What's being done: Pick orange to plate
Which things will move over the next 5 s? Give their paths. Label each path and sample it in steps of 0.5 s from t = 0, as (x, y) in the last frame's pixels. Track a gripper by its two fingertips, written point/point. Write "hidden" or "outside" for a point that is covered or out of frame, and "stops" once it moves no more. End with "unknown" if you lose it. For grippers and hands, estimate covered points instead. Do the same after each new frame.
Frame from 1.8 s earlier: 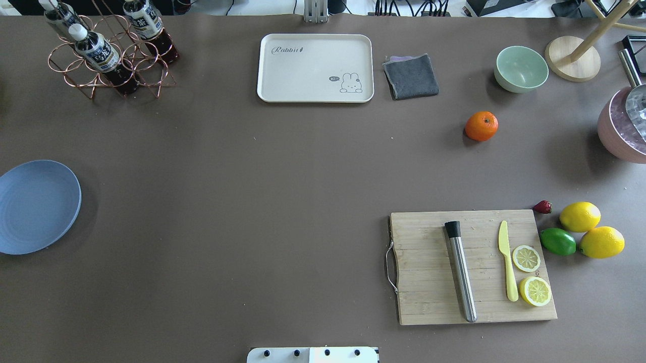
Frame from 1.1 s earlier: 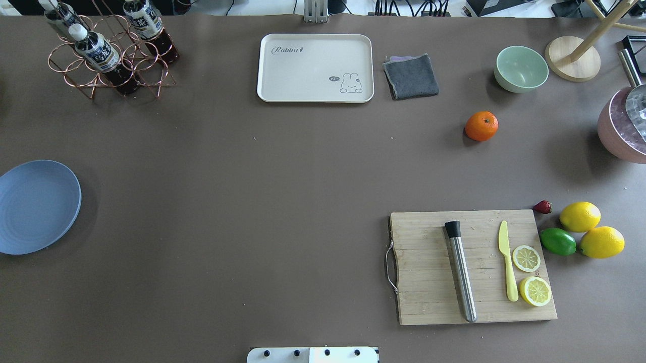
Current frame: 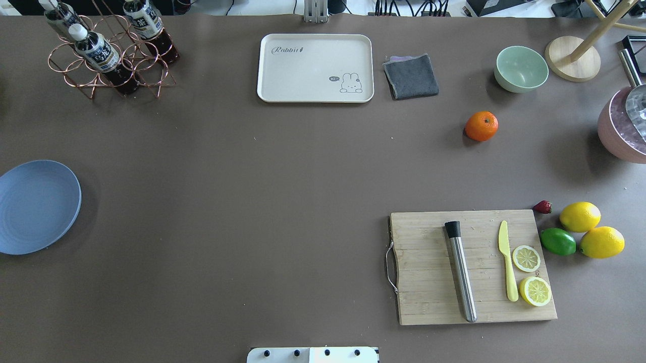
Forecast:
blue plate: (31, 207) (31, 207) (31, 207) (31, 207) (31, 207) (31, 207) (32, 208) (40, 205) (64, 187) (135, 162) (237, 156)
robot's left gripper: outside outside outside outside outside/(9, 189) outside/(6, 201) outside/(1, 201) (5, 198)/(6, 198) (28, 186)/(29, 186) (99, 162)/(100, 161) (197, 165)/(198, 165)
robot's right gripper: outside outside outside (619, 130)/outside (596, 135)/(633, 134) stops

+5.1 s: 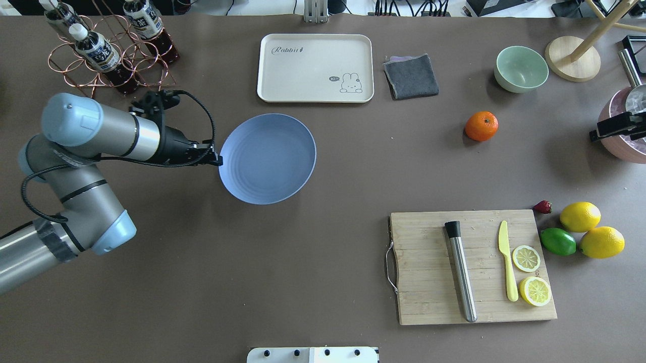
blue plate: (268, 158) (312, 172) (317, 175) stops
orange: (481, 126) (481, 126) (481, 126) (481, 126) (481, 126) (481, 126) (481, 126) (481, 126) (479, 126) (440, 120) (381, 136)
robot's left gripper: (218, 169)/(219, 169) (268, 183)/(269, 182) (272, 188)/(274, 187) (216, 172)/(244, 169) (85, 148)/(118, 152) outside/(11, 148) outside stops
robot's right gripper: (593, 137)/(631, 135) (593, 138)/(630, 136) (591, 139)/(628, 137) (578, 131)/(615, 129) (519, 127)/(557, 126) (485, 124)/(522, 124) (471, 120)/(507, 120) (467, 124)/(501, 123) (462, 130)/(494, 130) (438, 120)/(466, 122) (353, 130)/(381, 139)

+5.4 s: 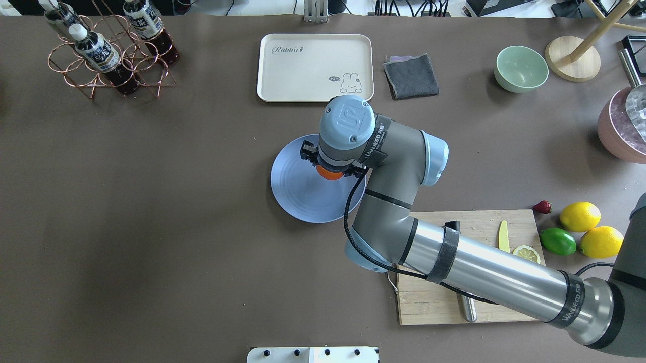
robot's right gripper: (319, 160)/(347, 169) (315, 172)/(343, 181) (303, 167)/(336, 177) (316, 130)/(352, 142) (399, 100)/(437, 107) (500, 105)/(539, 105) outside outside outside outside outside

